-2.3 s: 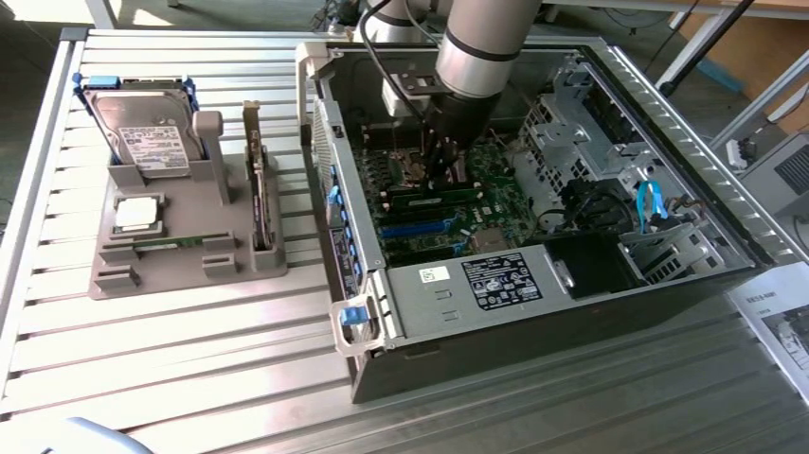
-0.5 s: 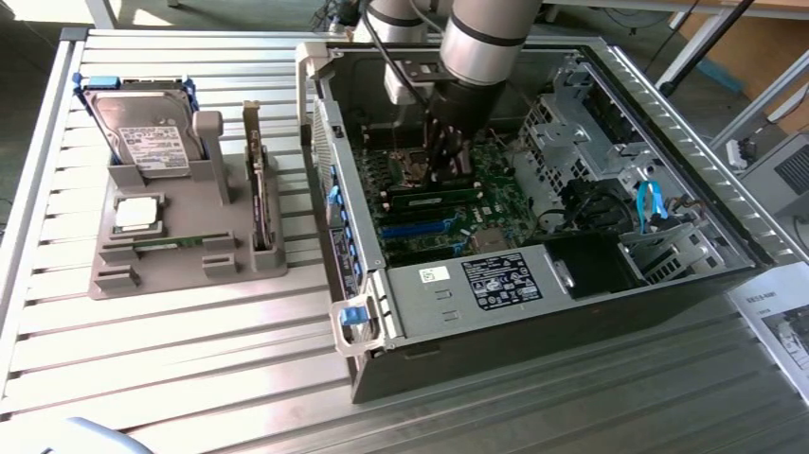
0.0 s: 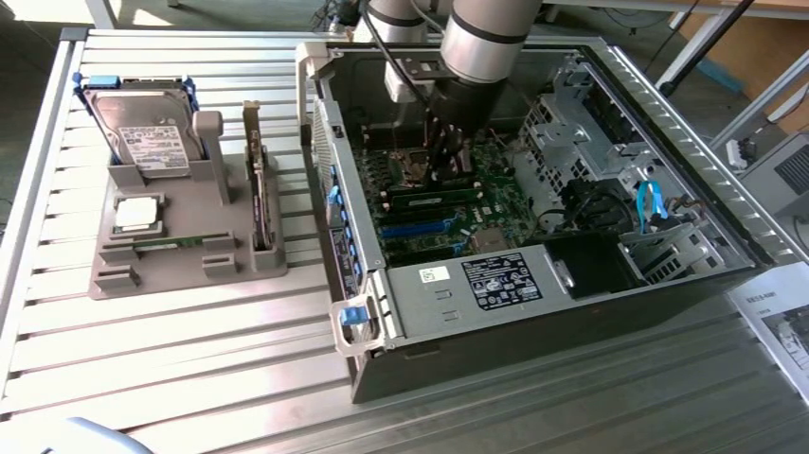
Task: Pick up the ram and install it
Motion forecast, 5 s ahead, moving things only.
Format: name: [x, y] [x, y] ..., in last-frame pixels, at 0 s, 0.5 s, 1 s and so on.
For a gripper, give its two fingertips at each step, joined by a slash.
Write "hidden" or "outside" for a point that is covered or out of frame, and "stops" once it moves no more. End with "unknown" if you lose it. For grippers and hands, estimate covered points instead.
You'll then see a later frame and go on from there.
gripper: [432, 186]/[432, 186] [430, 186]/[430, 187] [424, 187]/[424, 187] [418, 188]/[418, 188] [412, 188]/[412, 188] [410, 189]/[410, 189] [408, 189]/[408, 189] [404, 189]/[404, 189] stops

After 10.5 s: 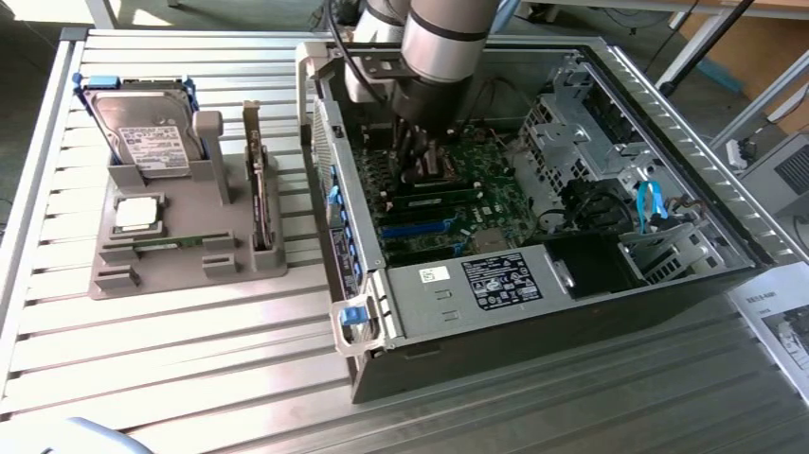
gripper: [403, 187]/[403, 188] [405, 181]/[405, 181] [407, 174]/[407, 174] [409, 167]/[409, 167] [411, 160]/[411, 160] [413, 152]/[414, 152] [416, 145]/[416, 145] [417, 141]/[417, 141] [417, 141]/[417, 141] [419, 140]/[419, 141] [428, 138]/[428, 138]

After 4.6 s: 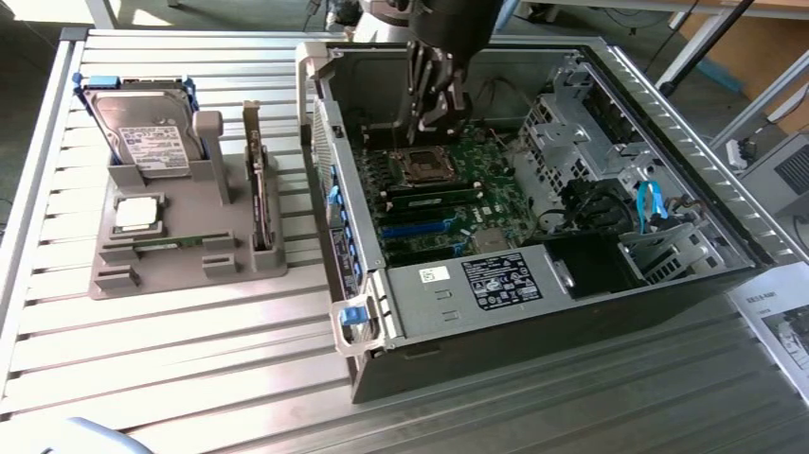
gripper: [421, 140]/[421, 140] [430, 138]/[430, 138] [440, 136]/[440, 136] [450, 135]/[450, 135] [460, 134]/[460, 134] [468, 133]/[468, 133] stops

